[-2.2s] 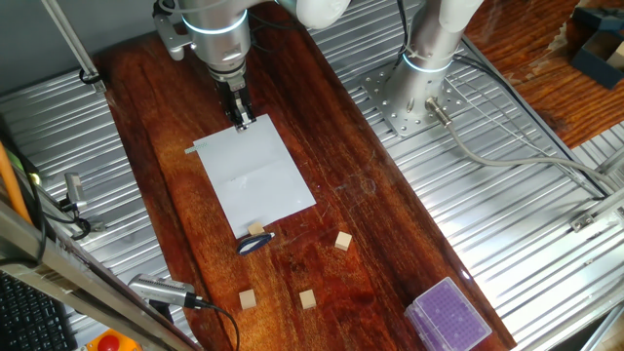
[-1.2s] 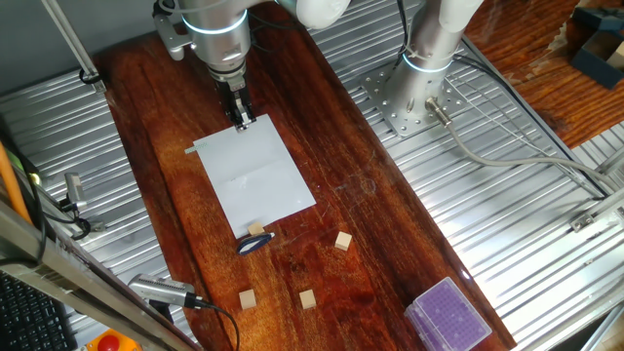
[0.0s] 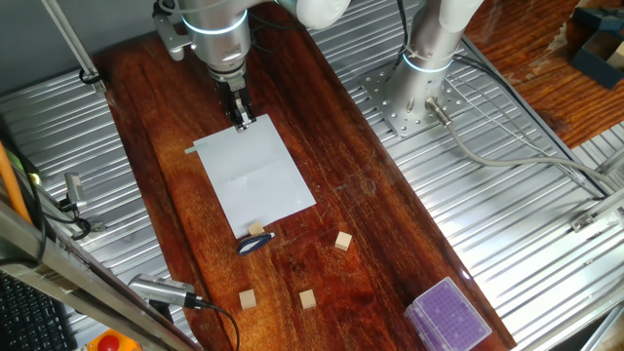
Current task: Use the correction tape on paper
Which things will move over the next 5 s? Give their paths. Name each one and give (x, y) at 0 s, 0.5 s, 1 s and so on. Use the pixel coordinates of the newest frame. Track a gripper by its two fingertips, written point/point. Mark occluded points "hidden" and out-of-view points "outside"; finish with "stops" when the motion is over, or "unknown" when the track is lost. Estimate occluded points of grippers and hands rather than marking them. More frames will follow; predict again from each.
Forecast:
gripper: (241, 129)/(241, 129) (241, 129)/(241, 129) (242, 129)/(242, 129) (242, 129)/(242, 129) (224, 140)/(224, 140) (226, 139)/(226, 139) (224, 141)/(224, 141) (224, 140)/(224, 140) (226, 140)/(226, 140) (226, 139)/(226, 139) (235, 151)/(235, 151)

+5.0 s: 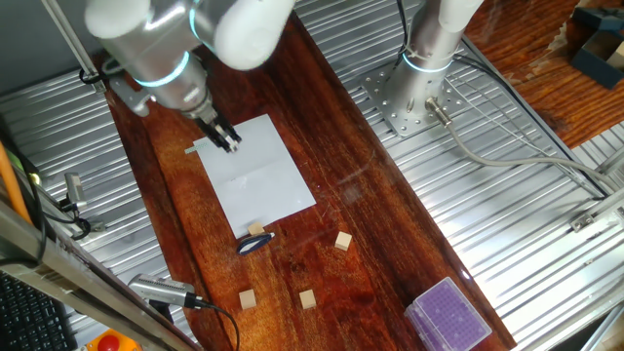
gripper: (235, 151)/(235, 151) (240, 163)/(240, 163) (240, 163)/(240, 163) (242, 180)/(240, 178) (248, 190)/(243, 184) (248, 191)/(243, 186) (250, 214)/(244, 206) (252, 219)/(243, 207) (252, 223)/(243, 211) (253, 236)/(244, 224) (253, 237)/(244, 225)

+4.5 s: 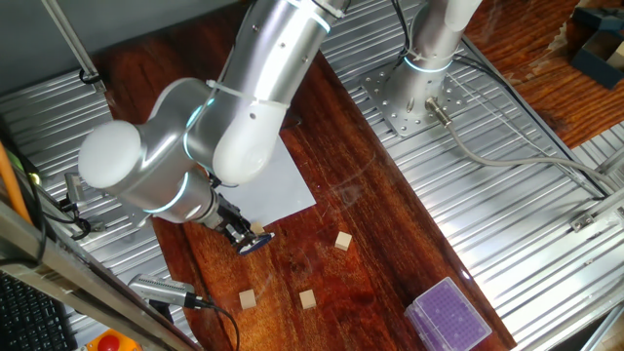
gripper: (253, 236)/(244, 224) (253, 237)/(244, 225) (250, 241)/(241, 229) (247, 247)/(238, 235) (247, 249)/(238, 237) (247, 249)/(238, 237) (248, 247)/(239, 235) (248, 247)/(239, 235) stops

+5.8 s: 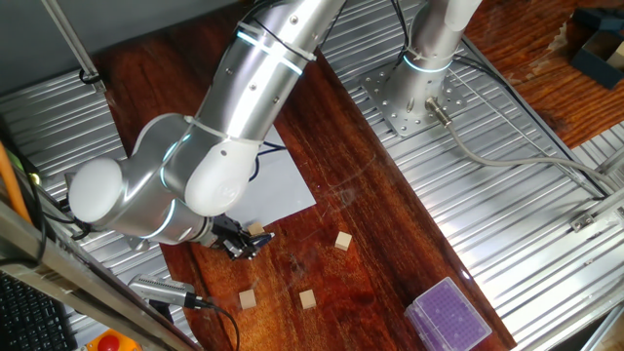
blue correction tape dispenser: (255, 244) (255, 244) (255, 244) (255, 244) (255, 244) (255, 244) (255, 240) (253, 231) (250, 218) (248, 209) (245, 203)
gripper: (256, 248)/(247, 237) (256, 252)/(247, 240) (257, 253)/(248, 241) (257, 253)/(249, 241) (258, 253)/(248, 241) (257, 252)/(247, 241) (254, 245)/(251, 241) (255, 236)/(251, 232) (247, 219)/(244, 215) stops

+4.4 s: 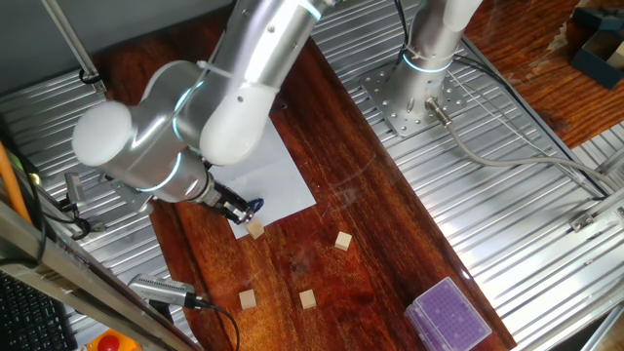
blue correction tape dispenser: (249, 210) (245, 204) (242, 199) (241, 197) (238, 194) (235, 194) (233, 194) (231, 194) (226, 190) (223, 188) (221, 187)
gripper: (249, 215)/(245, 212) (248, 216)/(244, 213) (243, 203)/(239, 201) (243, 202)/(239, 199) (240, 199)/(236, 197) (235, 199)/(230, 197) (235, 198)/(231, 196) (233, 199)/(228, 196) (228, 194)/(223, 192) (227, 195)/(223, 192) (222, 191)/(217, 189)

